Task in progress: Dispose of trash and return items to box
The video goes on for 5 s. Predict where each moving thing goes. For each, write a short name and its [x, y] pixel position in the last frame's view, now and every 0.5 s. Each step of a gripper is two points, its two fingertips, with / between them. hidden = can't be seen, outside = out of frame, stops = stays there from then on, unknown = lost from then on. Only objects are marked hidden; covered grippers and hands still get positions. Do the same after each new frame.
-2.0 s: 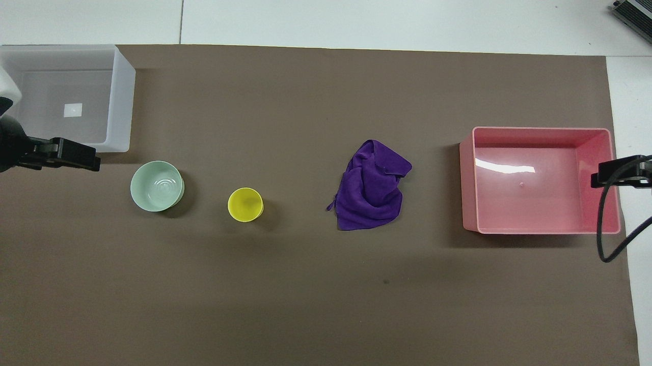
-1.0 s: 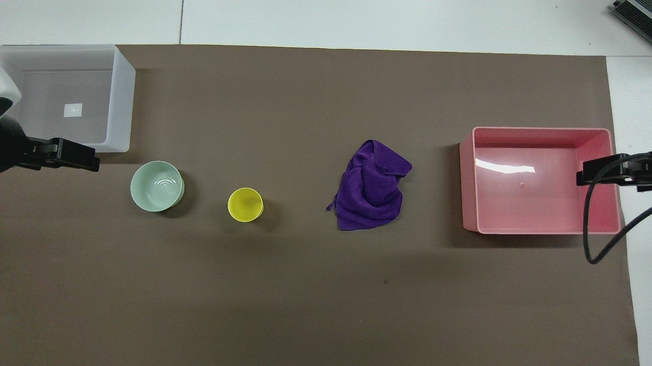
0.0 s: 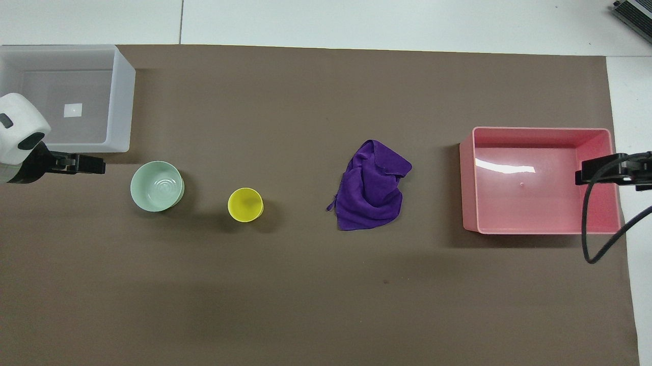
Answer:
pale green bowl: [157, 186] [157, 186] [157, 186] [154, 183] [131, 163] [80, 121] [57, 103] [51, 85] [56, 93] [66, 102] [67, 104]
robot's left gripper: [101, 168]/[56, 165] [130, 175]/[91, 173] [145, 186]/[112, 186] [140, 188]/[130, 188] [112, 166]/[110, 166] [48, 121]/[46, 121] [14, 89]/[13, 90] [29, 89]/[28, 90] [34, 100]/[33, 100] [48, 106]/[39, 108] [57, 100]/[21, 106]
robot's right gripper: [637, 184]/[580, 178] [636, 184]/[579, 179] [637, 185]/[580, 179] [637, 185]/[580, 179] [639, 185]/[582, 179] [639, 186]/[582, 180] [604, 174]/[551, 171] [523, 154]/[476, 156] [453, 152]/[411, 153] [405, 162]/[367, 162] [399, 166]/[362, 167]

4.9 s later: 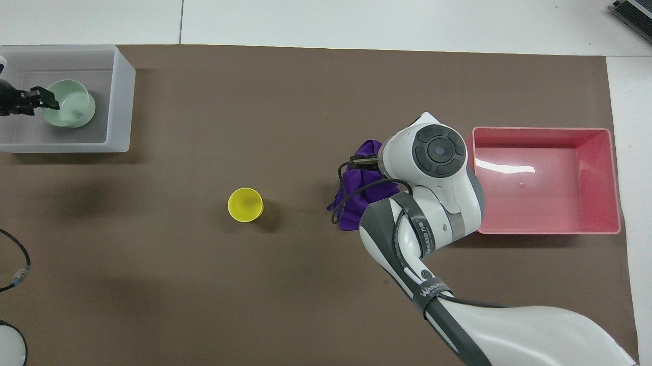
yellow cup: [246, 204] [246, 204] [246, 204] [246, 204] [246, 204] [246, 204] [246, 204] [246, 204] [244, 205] [236, 198] [169, 155]
purple cloth: [371, 186] [371, 186] [371, 186] [371, 186] [371, 186] [371, 186] [372, 184] [385, 178] [423, 170] [475, 160] [539, 149]
robot's left gripper: [57, 102]/[24, 108] [56, 92]/[19, 97] [82, 82]/[43, 84] [146, 98]/[108, 97] [190, 126]/[153, 124] [240, 178]/[201, 176] [241, 203]/[203, 200] [237, 204]/[211, 202] [230, 206]/[228, 206] [223, 199]/[222, 198] [154, 158]/[152, 158]
robot's right gripper: [399, 165]/[362, 165] [397, 168]/[361, 170] [397, 169]/[361, 170] [396, 170]/[360, 171] [393, 171]/[359, 173] [382, 172]/[369, 172] [378, 171]/[375, 171] [395, 169]/[392, 169] [429, 163]/[426, 162] [508, 148]/[503, 148] [556, 142]/[552, 143]

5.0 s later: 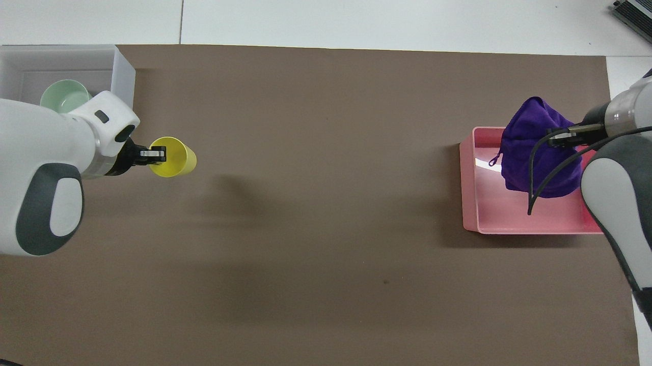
yellow cup: [172, 157] [106, 114] [51, 99] [45, 97] [51, 99] [61, 106] stops
purple cloth: [540, 148] [528, 161] [513, 177] [510, 183] stops
robot's left gripper: [158, 159]/[156, 159] [91, 119]/[89, 119] [35, 103]/[33, 104] [21, 99]/[19, 100] [35, 103]/[33, 103] [48, 110]/[47, 111] [55, 108]/[30, 113] [50, 93]/[7, 93] [92, 127]/[43, 121] [136, 156]/[84, 147] [120, 152]/[64, 143]
robot's right gripper: [555, 142]/[551, 142] [542, 156]/[538, 156] [525, 171]/[522, 171] [534, 173]/[509, 173] [544, 157]/[505, 158] [547, 155]/[504, 153] [597, 157]/[547, 155] [636, 173]/[580, 170] [628, 180]/[573, 177] [622, 183]/[567, 182] [622, 182]/[567, 179]

